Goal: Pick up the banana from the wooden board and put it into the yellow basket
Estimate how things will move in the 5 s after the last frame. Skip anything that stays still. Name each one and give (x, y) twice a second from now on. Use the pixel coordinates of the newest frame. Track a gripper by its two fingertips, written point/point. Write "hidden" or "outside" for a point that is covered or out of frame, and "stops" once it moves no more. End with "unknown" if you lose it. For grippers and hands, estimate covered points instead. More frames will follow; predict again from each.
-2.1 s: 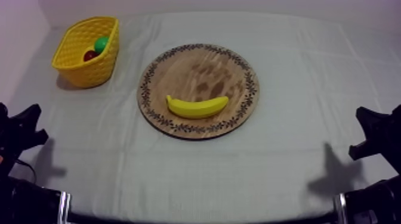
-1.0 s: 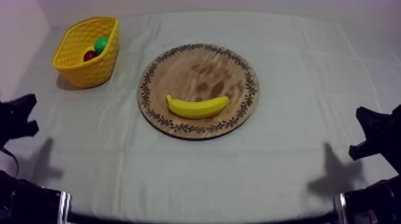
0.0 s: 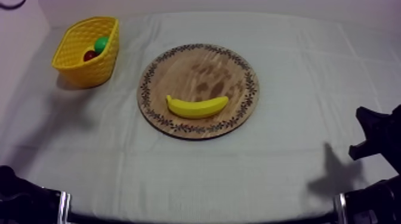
yellow banana: (197, 108) (197, 108) (197, 108) (197, 108) (197, 108) (197, 108) (197, 108) (197, 107) (198, 104) (199, 101) (174, 81)
robot's left gripper: outside outside (187, 35)/(187, 35) (187, 54)/(189, 58) (171, 45)/(182, 79) (168, 72)/(176, 107) (177, 84)/(184, 115) (190, 91)/(197, 118) (195, 93)/(202, 112) (196, 96)/(200, 109) (190, 83)/(195, 95)

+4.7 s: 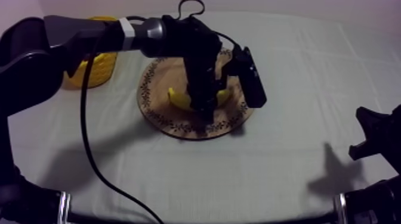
yellow banana: (199, 100) (157, 67) (120, 41) (100, 37) (79, 33) (78, 41) (81, 53) (83, 57) stops
robot's left gripper: (198, 94)/(202, 106) (176, 67)/(182, 79) (111, 24)/(122, 32) outside (79, 7)/(91, 5) (85, 41)/(97, 41) (75, 38)/(96, 36) (72, 27)/(88, 25) (63, 5)/(63, 5) outside (14, 42)/(14, 42)

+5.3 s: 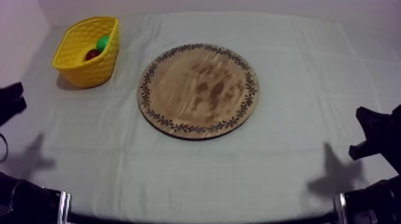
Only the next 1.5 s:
robot's left gripper: (19, 86)/(19, 86) (30, 113)/(30, 113) (34, 114)/(35, 114) (36, 111)/(36, 111)

